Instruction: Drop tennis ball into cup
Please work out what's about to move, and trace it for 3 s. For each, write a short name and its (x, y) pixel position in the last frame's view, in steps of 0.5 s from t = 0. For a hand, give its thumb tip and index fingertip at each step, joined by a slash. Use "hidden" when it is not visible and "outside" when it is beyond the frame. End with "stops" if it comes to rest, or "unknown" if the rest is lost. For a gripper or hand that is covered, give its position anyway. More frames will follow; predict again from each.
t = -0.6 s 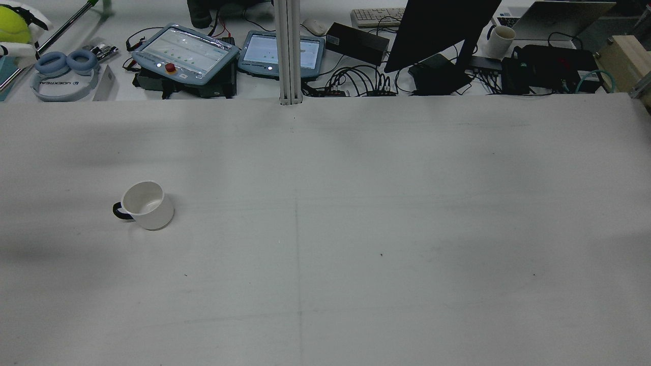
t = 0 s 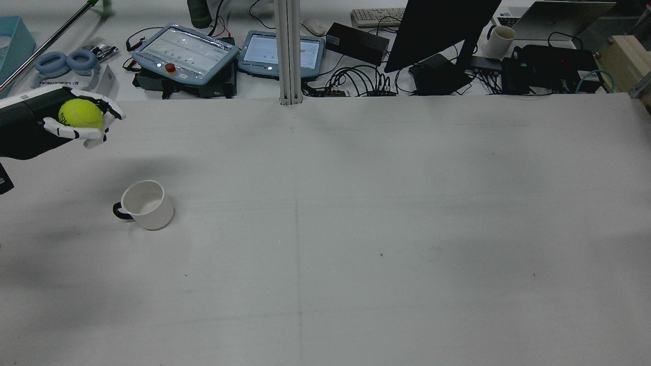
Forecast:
yellow tennis ball: (80, 117) (106, 148) (131, 179) (150, 202) stops
black and white robot hand: (103, 134)/(123, 116) (106, 147)/(131, 117) (109, 161)/(139, 117) (109, 169)/(144, 116) (103, 164)/(140, 106) (74, 57)/(103, 8) outside

